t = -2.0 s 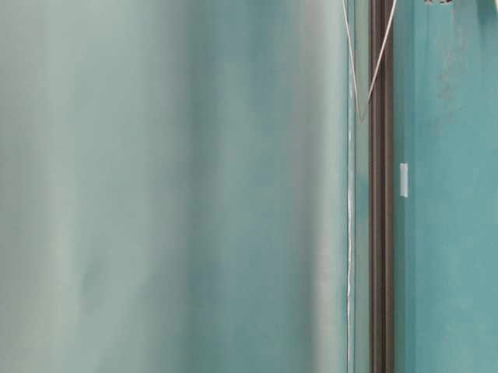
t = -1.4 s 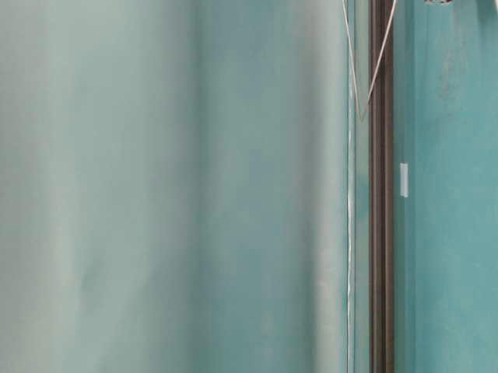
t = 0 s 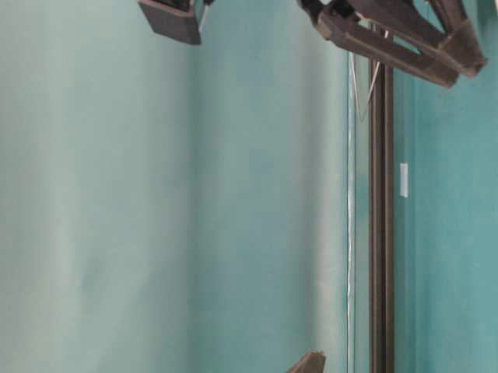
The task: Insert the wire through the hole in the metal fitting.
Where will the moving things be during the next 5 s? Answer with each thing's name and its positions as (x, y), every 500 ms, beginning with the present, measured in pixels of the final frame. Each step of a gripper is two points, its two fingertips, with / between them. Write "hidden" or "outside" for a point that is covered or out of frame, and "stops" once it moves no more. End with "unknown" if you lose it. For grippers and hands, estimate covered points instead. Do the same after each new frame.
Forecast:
white wire: (496, 6) hidden hidden hidden hidden hidden hidden (494, 118) (459, 144) (452, 136) (468, 85)
right gripper: (478, 70)/(453, 82) outside outside outside outside outside outside (496, 101)/(493, 103) (461, 108)/(455, 112) (456, 92)/(449, 96) (477, 36)/(469, 39)
left gripper: (322, 355)/(313, 353) (322, 355)/(313, 353) (322, 355)/(313, 353) (323, 355)/(314, 353) (324, 356)/(314, 353) (324, 356)/(314, 354) (324, 356)/(315, 354) (326, 357)/(316, 354) (326, 357)/(317, 354) (314, 353)/(304, 351) (328, 367)/(318, 365)

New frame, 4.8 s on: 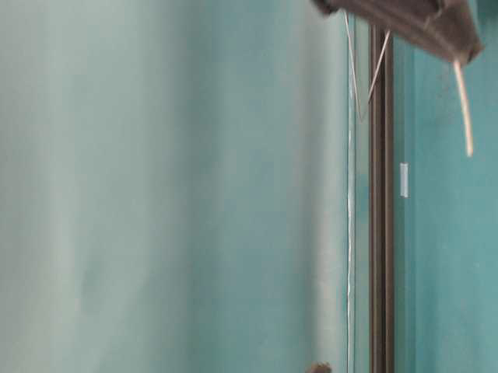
white wire: (465, 105) (474, 51) hidden hidden hidden hidden hidden hidden hidden hidden hidden
right gripper: (474, 57)/(466, 61) (482, 2)/(474, 2) outside outside outside outside outside outside outside outside outside
left gripper: (328, 367)/(318, 365) outside outside outside outside outside outside outside outside outside (469, 371)/(456, 370)

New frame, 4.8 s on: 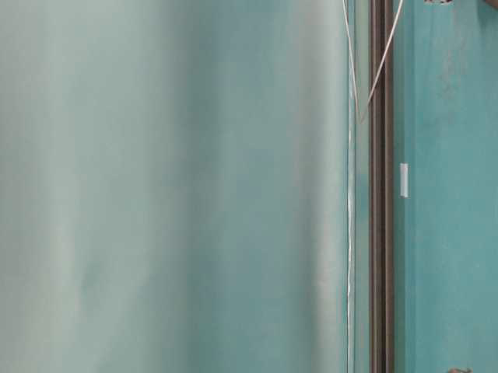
left gripper: (468, 371)/(455, 370) (471, 371)/(458, 370) (473, 371)/(460, 370) (482, 358)/(468, 354) outside outside outside outside outside outside outside

